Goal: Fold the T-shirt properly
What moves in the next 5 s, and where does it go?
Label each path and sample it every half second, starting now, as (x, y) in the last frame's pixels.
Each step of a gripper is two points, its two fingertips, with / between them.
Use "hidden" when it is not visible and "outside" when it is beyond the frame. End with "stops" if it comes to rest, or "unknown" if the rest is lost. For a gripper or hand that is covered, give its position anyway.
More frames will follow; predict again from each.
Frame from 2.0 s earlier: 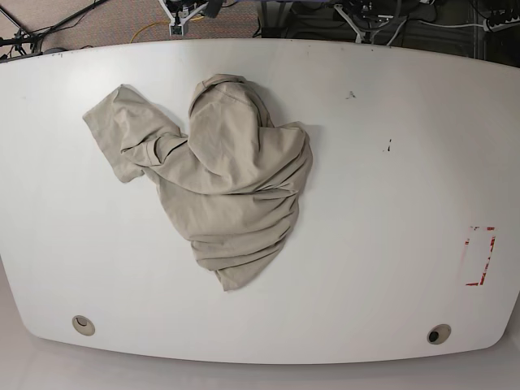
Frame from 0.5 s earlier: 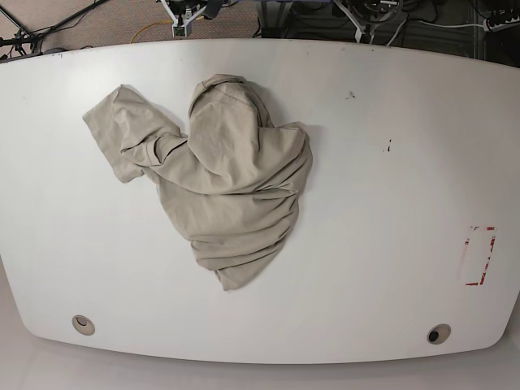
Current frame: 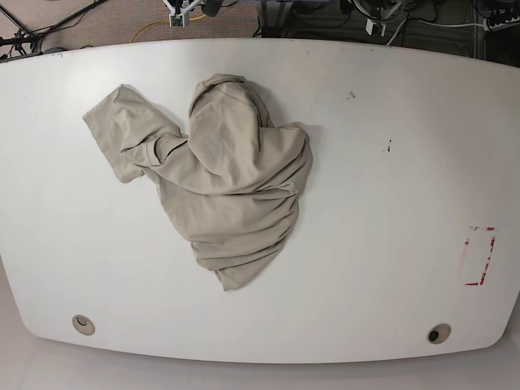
beige T-shirt: (216, 174) (216, 174) (216, 174) (216, 174) (216, 174) (216, 174) (216, 174) (216, 174) (216, 174) (215, 180) (209, 195)
robot's left gripper: (375, 18)/(351, 15) (382, 14)/(356, 9) (387, 21)/(360, 13) (417, 20)/(389, 11) (426, 31)/(396, 22) (424, 53)/(391, 45) (429, 75)/(388, 66) (432, 104)/(390, 95) (435, 132)/(393, 124) (435, 153)/(391, 146) (419, 154)/(376, 141)
robot's right gripper: (206, 9)/(193, 9) (205, 1)/(191, 1) outside outside (196, 5)/(179, 6) (198, 59)/(177, 60) (209, 90)/(175, 93) (215, 114)/(184, 114) (207, 97)/(199, 97) (194, 125)/(193, 125) (174, 232)/(173, 233)

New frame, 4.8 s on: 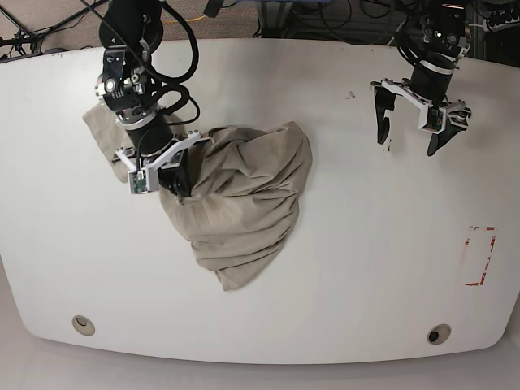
beige T-shirt: (214, 187) (200, 208) (191, 241) (189, 292) (195, 305) (203, 289) (206, 280) (201, 285) (205, 291) (242, 307) (286, 330)
robot's left gripper: (429, 156)/(385, 145) (386, 143)/(346, 122) (344, 157)/(306, 130) (315, 176)/(279, 151) (302, 218)/(265, 195) (299, 221)/(263, 200) (278, 211)/(244, 193) (239, 207)/(237, 206) (297, 221)/(296, 221) (385, 284)/(384, 284) (449, 322)/(448, 322)
robot's right gripper: (185, 191)/(184, 191) (169, 286)/(168, 286) outside outside outside outside outside outside outside outside outside

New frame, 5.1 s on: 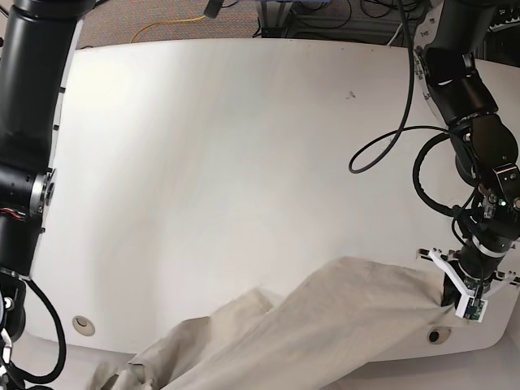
beige T-shirt: (295, 335) (240, 284) (255, 229) (276, 198) (281, 177) (282, 172) (282, 172) (282, 172) (282, 172) (279, 176) (272, 198)
robot's left gripper: (450, 314)/(449, 313) (447, 243)/(446, 243) (434, 184)/(433, 183) (450, 139)/(449, 138) (455, 129)/(454, 128) (454, 126)/(453, 125) (454, 125)/(453, 125) (455, 126)/(454, 125) (454, 126)/(453, 126) (456, 136)/(455, 135) (467, 195)/(466, 194)
robot's right gripper: outside (61, 371)/(59, 371) (80, 260)/(78, 260) (91, 178)/(90, 178) (111, 130)/(108, 130) (118, 120)/(92, 112) (113, 133)/(89, 126) (119, 154)/(96, 147) (139, 162)/(118, 154) (131, 161)/(130, 160) (106, 198)/(104, 198)

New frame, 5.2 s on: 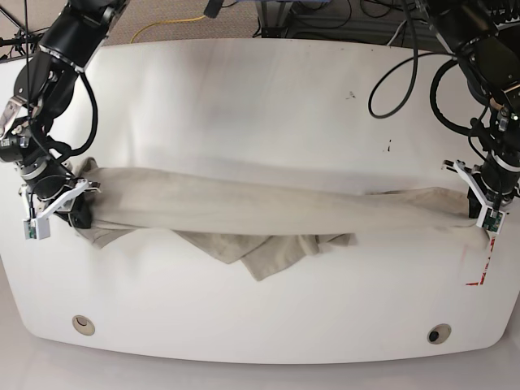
beige T-shirt: (268, 214) (279, 241) (290, 268) (286, 264) (281, 259) (263, 255) (254, 253) stops
robot's left gripper: (475, 226)/(474, 225) (508, 293)/(507, 293) outside (495, 308)/(494, 308) (453, 299)/(452, 299) (473, 303)/(434, 291) (434, 258)/(397, 237) (372, 197)/(338, 172) (336, 193)/(303, 171) (324, 208)/(298, 192) (340, 199)/(313, 182)
robot's right gripper: (87, 225)/(86, 224) (46, 275)/(45, 275) (36, 292)/(34, 292) (56, 313)/(54, 313) (97, 314)/(96, 314) (102, 319)/(100, 319) (100, 316)/(98, 316) (101, 319)/(100, 319) (102, 314)/(101, 314) stops

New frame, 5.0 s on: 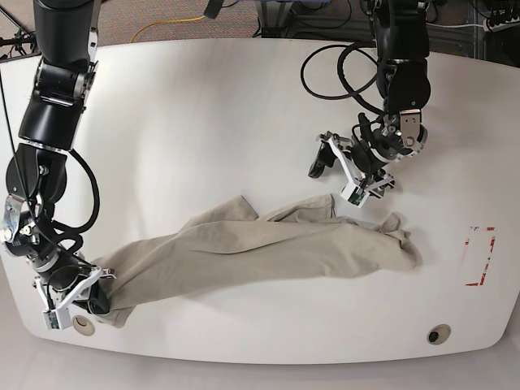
beige T-shirt: (254, 253) (245, 249) (235, 244) (226, 240) (240, 271) (264, 329) (283, 340) (267, 292) (252, 236) (268, 202) (277, 189)
robot's left gripper: (341, 199)/(313, 182) (332, 216)/(303, 204) (317, 214)/(316, 213) (356, 223)/(354, 222) (448, 295)/(447, 295) outside outside (456, 306)/(455, 306) (424, 196)/(423, 195) (444, 153)/(443, 153) (469, 145)/(468, 145)
robot's right gripper: (102, 314)/(100, 314) (101, 314)/(100, 314) (96, 313)/(94, 313) (77, 321)/(75, 321) (71, 354)/(70, 354) outside outside (69, 301)/(68, 301) (92, 202)/(91, 201) (116, 141)/(113, 139) (119, 116)/(116, 107)

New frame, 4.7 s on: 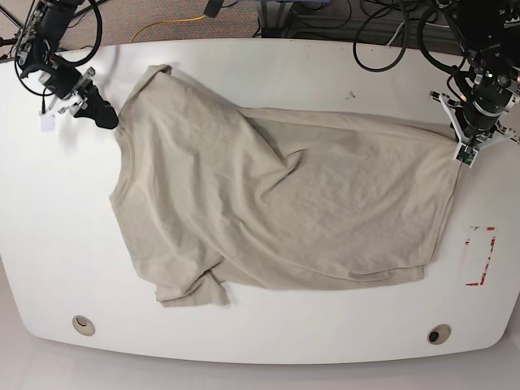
beige T-shirt: (273, 193) (280, 186) (279, 182) (277, 178) (275, 193) (274, 217) (279, 263) (274, 316) (257, 303) (246, 283) (256, 232)
robot's left gripper: (462, 150)/(461, 149) (474, 137)/(473, 136) (473, 140)/(472, 139) (474, 142)/(473, 142) (501, 169)/(500, 168) (514, 243)/(512, 242) (489, 320)/(488, 320) outside outside (480, 330)/(479, 329) (470, 228)/(468, 228)
robot's right gripper: (112, 131)/(110, 127) (128, 99)/(125, 89) (151, 111)/(146, 102) (150, 96)/(150, 95) (127, 119)/(127, 118) (88, 188)/(88, 187) (71, 289)/(71, 289) outside outside (42, 308)/(42, 308) (71, 223)/(71, 223)

